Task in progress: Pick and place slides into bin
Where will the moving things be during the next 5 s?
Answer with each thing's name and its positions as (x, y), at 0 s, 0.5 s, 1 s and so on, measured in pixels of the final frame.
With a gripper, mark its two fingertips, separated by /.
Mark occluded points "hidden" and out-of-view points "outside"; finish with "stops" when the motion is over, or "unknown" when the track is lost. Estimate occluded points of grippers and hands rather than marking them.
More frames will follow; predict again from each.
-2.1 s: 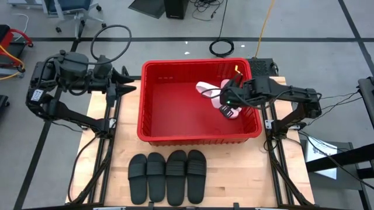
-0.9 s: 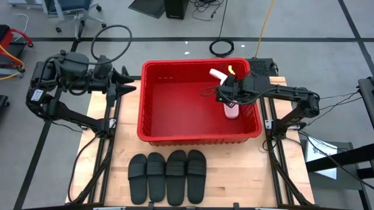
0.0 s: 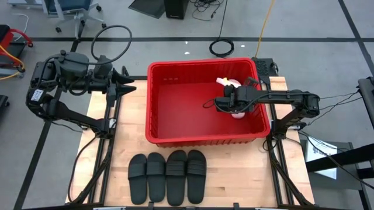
pink slide sandal: (230, 91) (230, 94) (230, 92) (232, 89) (231, 90) (219, 89) (205, 78) (192, 71) (184, 80) (182, 89) (182, 98)
robot's left gripper: (134, 81)/(136, 88) (134, 82)/(136, 89) (134, 84)/(136, 91) (134, 83)/(136, 91) (134, 83)/(136, 91) (134, 83)/(136, 91) (134, 83)/(136, 91) (134, 83)/(136, 92) (143, 82)/(144, 91) (162, 81)/(161, 89) (173, 89)/(173, 93)
robot's right gripper: (242, 90)/(243, 89) (241, 95)/(241, 94) (241, 94)/(242, 94) (243, 93)/(244, 92) (241, 95)/(242, 94) (231, 96)/(232, 95) (225, 94)/(226, 93) (207, 81)/(207, 81) (201, 92)/(202, 91) (201, 103)/(201, 102) (201, 105)/(201, 105)

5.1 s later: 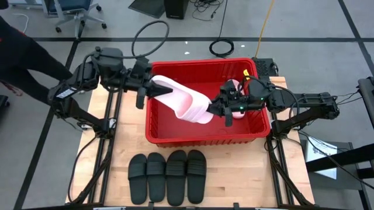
pink slide sandal: (182, 100) (181, 100) (170, 94) (162, 89) (163, 88) (165, 89) (168, 90) (174, 89) (186, 89) (208, 86) (227, 86)
robot's left gripper: (172, 89)/(172, 91) (169, 89)/(169, 90) (158, 89)/(158, 91) (153, 83)/(153, 85) (154, 82)/(154, 84) (155, 85)/(155, 87) (159, 87)/(159, 90) (164, 85)/(164, 88) (147, 65)/(150, 74) (131, 54)/(135, 67) (139, 58)/(143, 70)
robot's right gripper: (201, 105)/(201, 104) (202, 106)/(201, 104) (204, 104)/(202, 102) (204, 95)/(201, 95) (197, 98)/(192, 98) (192, 97)/(190, 95) (193, 93)/(191, 91) (194, 91)/(193, 91) (197, 89)/(197, 89) (217, 87)/(217, 87) (231, 87)/(231, 87)

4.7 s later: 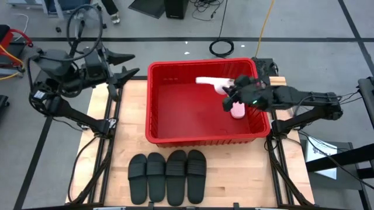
pink slide sandal: (219, 84) (232, 87) (243, 89) (245, 92) (246, 92) (246, 91) (247, 91) (246, 93) (244, 94) (244, 95) (243, 97)
red plastic bin: (206, 101) (206, 101) (206, 101) (207, 102) (210, 104) (211, 104) (213, 104) stops
robot's right gripper: (222, 88)/(222, 88) (232, 88)/(232, 88) (238, 92)/(238, 92) (237, 101)/(237, 101) (239, 95)/(239, 95) (239, 97)/(239, 96) (237, 101)/(240, 99) (234, 104)/(241, 99) (235, 103)/(243, 98) (236, 108)/(244, 103) (239, 117)/(247, 111)

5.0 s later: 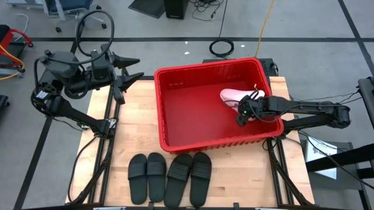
pink slide sandal: (243, 97) (240, 102) (238, 105) (237, 104) (237, 105) (237, 106) (238, 106) (239, 103) (244, 99) (249, 100) (250, 102)
pink slide sandal: (238, 106) (237, 108) (235, 110) (235, 111) (235, 112) (236, 113) (236, 114) (236, 111) (236, 105) (240, 105) (245, 106)
robot's right gripper: (239, 117)/(247, 111) (245, 128)/(253, 121) (240, 121)/(248, 115) (242, 123)/(249, 117) (258, 119)/(259, 110) (225, 119)/(227, 111) (213, 126)/(214, 120) (214, 111)/(217, 105) (227, 101)/(232, 96) (219, 104)/(223, 99) (238, 105)/(241, 100)

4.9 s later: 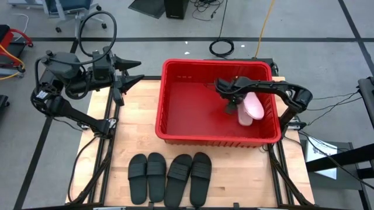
robot's left gripper: (141, 63)/(144, 75) (141, 63)/(144, 75) (141, 64)/(145, 76) (141, 64)/(145, 76) (141, 64)/(145, 76) (142, 66)/(145, 79) (143, 78)/(140, 92) (135, 97)/(129, 112) (142, 100)/(139, 115) (144, 105)/(140, 119) (144, 111)/(141, 126)
robot's right gripper: (233, 106)/(236, 101) (233, 101)/(236, 97) (227, 110)/(229, 106) (234, 117)/(236, 113) (246, 115)/(248, 111) (236, 118)/(239, 114) (210, 88)/(211, 87) (234, 86)/(227, 82) (229, 126)/(220, 119) (203, 170)/(198, 161) (205, 192)/(202, 184)

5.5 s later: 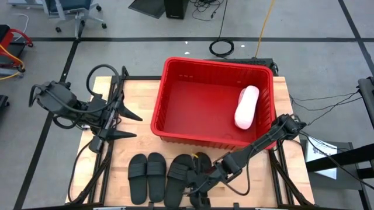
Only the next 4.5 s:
pink slide sandal: (247, 107) (247, 107) (245, 107) (245, 107) (245, 107) (244, 108) (240, 113) (235, 114) (235, 114) (232, 110)
pink slide sandal: (244, 108) (244, 108) (243, 108) (243, 108) (243, 108) (242, 109) (239, 113) (234, 114) (234, 114) (231, 110)
red plastic bin: (216, 104) (215, 104) (213, 104) (213, 104) (213, 104) (212, 105) (208, 107) (202, 107) (202, 107) (198, 105)
robot's left gripper: (142, 120)/(137, 135) (140, 123)/(134, 138) (138, 123)/(131, 138) (145, 113)/(145, 125) (159, 115)/(158, 125) (157, 112)/(157, 120) (149, 106)/(151, 114) (145, 105)/(147, 113) (145, 104)/(147, 112) (141, 105)/(143, 113)
robot's right gripper: (188, 198)/(187, 191) (183, 194)/(183, 186) (168, 189)/(168, 183) (174, 160)/(174, 152) (197, 140)/(196, 131) (194, 142)/(193, 133) (193, 143)/(193, 134) (205, 158)/(207, 152) (214, 174)/(216, 169) (211, 158)/(214, 153)

